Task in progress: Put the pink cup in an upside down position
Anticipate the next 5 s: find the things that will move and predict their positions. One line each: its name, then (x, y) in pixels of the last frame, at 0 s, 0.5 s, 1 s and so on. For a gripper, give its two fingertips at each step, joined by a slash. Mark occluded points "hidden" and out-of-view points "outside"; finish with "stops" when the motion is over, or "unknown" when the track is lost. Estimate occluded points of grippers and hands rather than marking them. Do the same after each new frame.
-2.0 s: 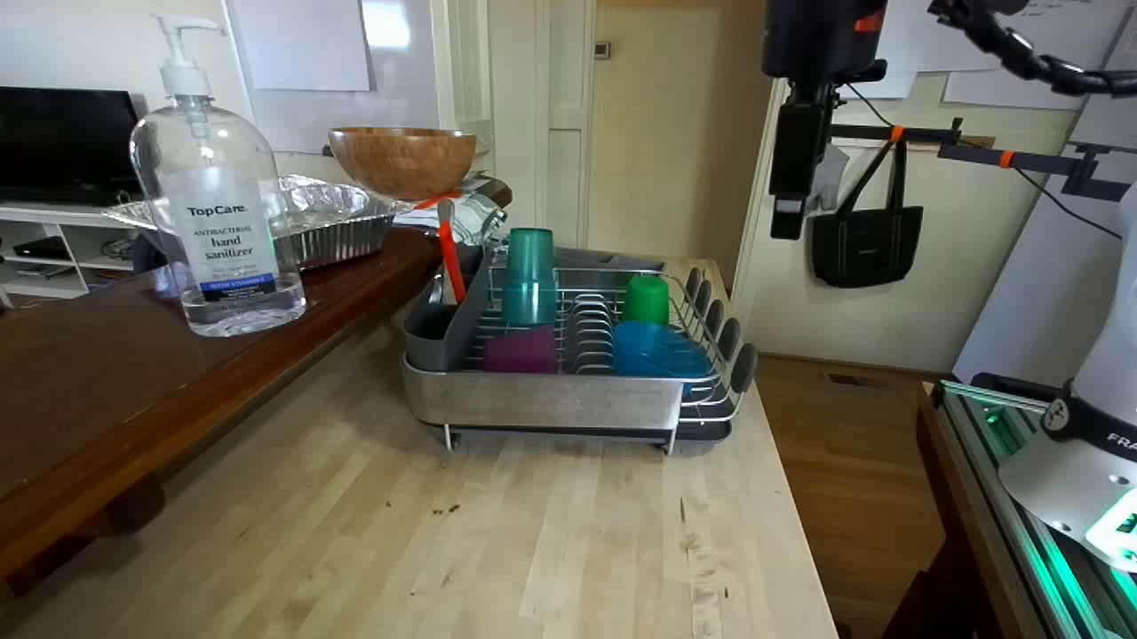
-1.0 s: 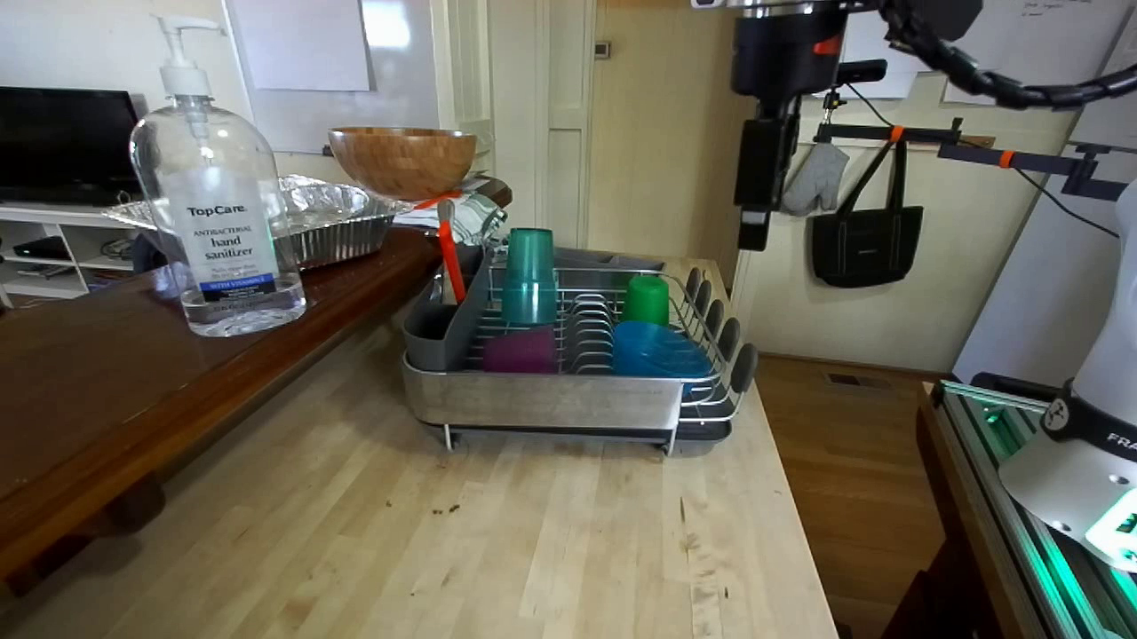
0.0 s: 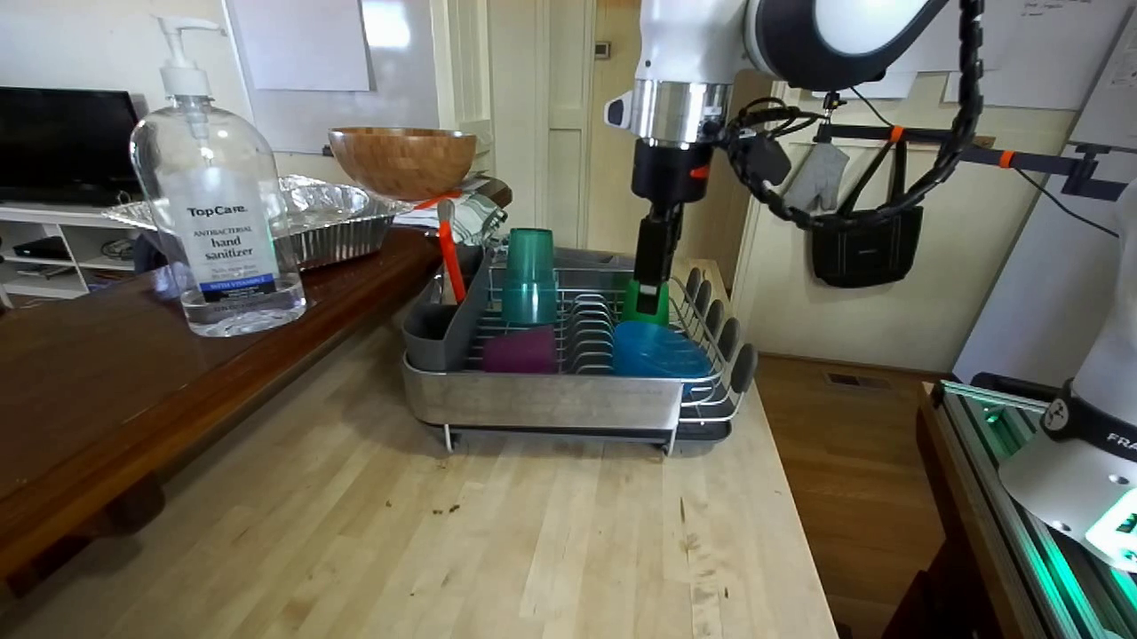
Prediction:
gripper: (659, 280)/(647, 312) (642, 271)/(630, 302) (594, 270)/(589, 316) (585, 265)/(578, 311) (554, 297)/(547, 337) (524, 301)/(513, 338) (496, 314)/(487, 351) (505, 324)/(496, 360) (512, 320)/(500, 359) (503, 338)/(494, 366) (515, 329)/(502, 355)

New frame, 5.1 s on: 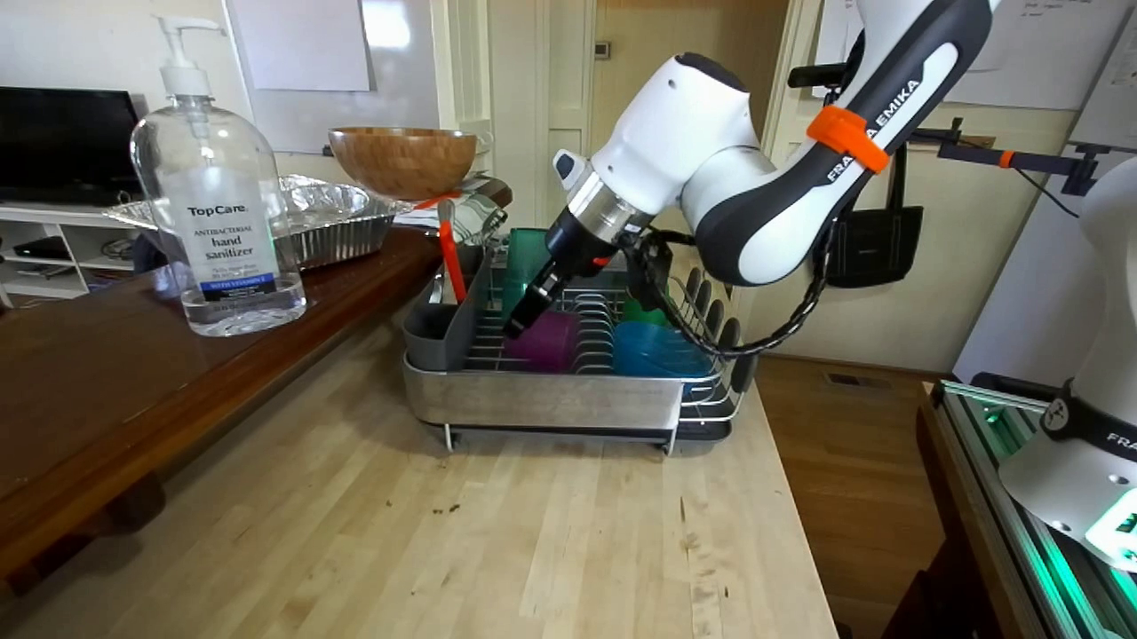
pink plastic cup: (542, 339) (578, 306) (588, 296) (628, 318) (647, 293) (637, 265) (624, 262) (611, 261) (600, 261) (599, 261) hidden
gripper: (526, 314)/(510, 337) (573, 285)/(548, 297) (582, 273)/(553, 285) (627, 293)/(594, 308) (653, 270)/(618, 288) (641, 224)/(605, 247) (583, 230)/(549, 252) (585, 226)/(551, 249) (605, 212)/(564, 237) (611, 197)/(568, 228) (549, 180)/(506, 214)

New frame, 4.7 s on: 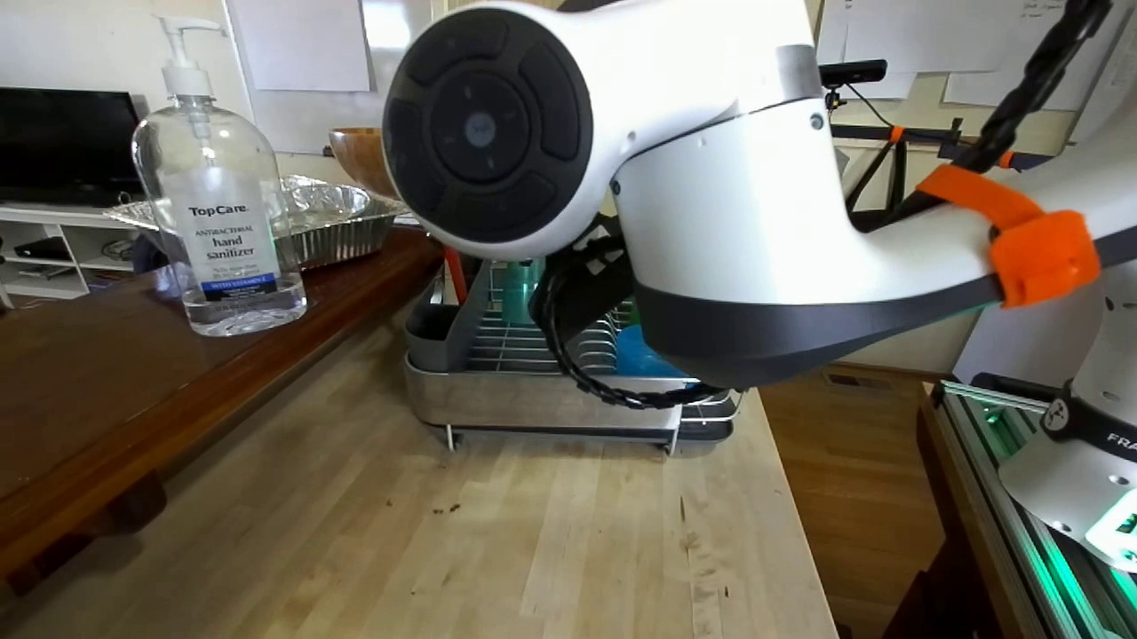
gripper: (575, 185)/(533, 218) (536, 186)/(494, 220) (545, 201)/(500, 235) (530, 232)/(481, 263) (518, 255)/(469, 281) (543, 277)/(494, 301) (550, 266)/(505, 288) (535, 264)/(491, 287) (536, 294)/(492, 319) (542, 295)/(501, 319) (521, 292)/(478, 319)

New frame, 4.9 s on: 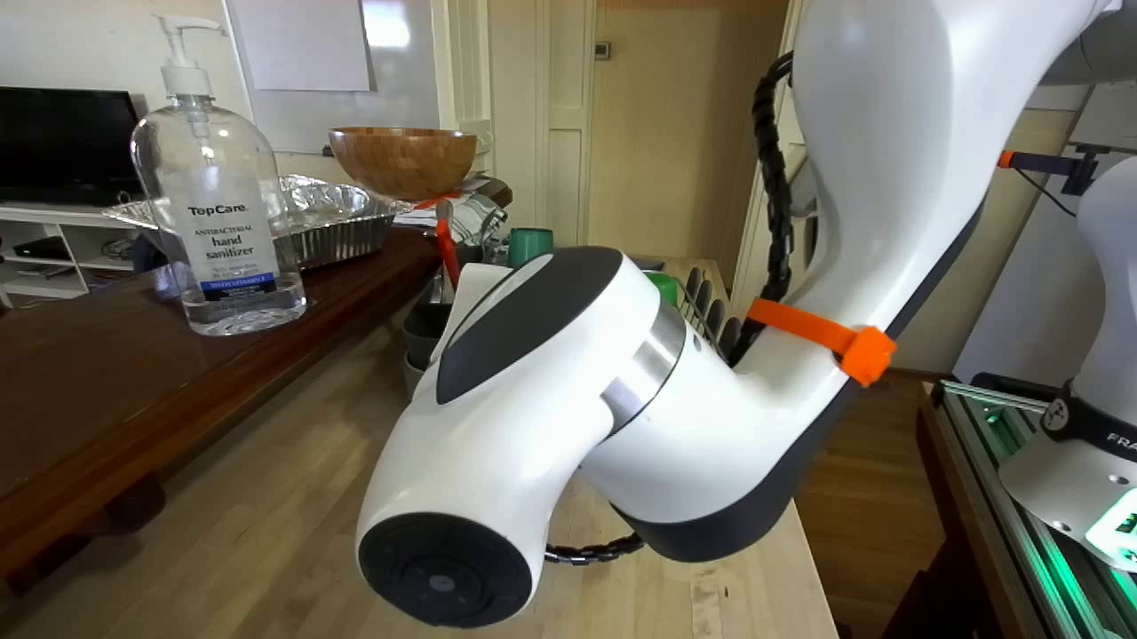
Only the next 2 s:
gripper: (526, 293)/(483, 319) (480, 283)/(434, 317) (478, 290)/(433, 325) (496, 286)/(431, 339) (531, 243)/(461, 299)

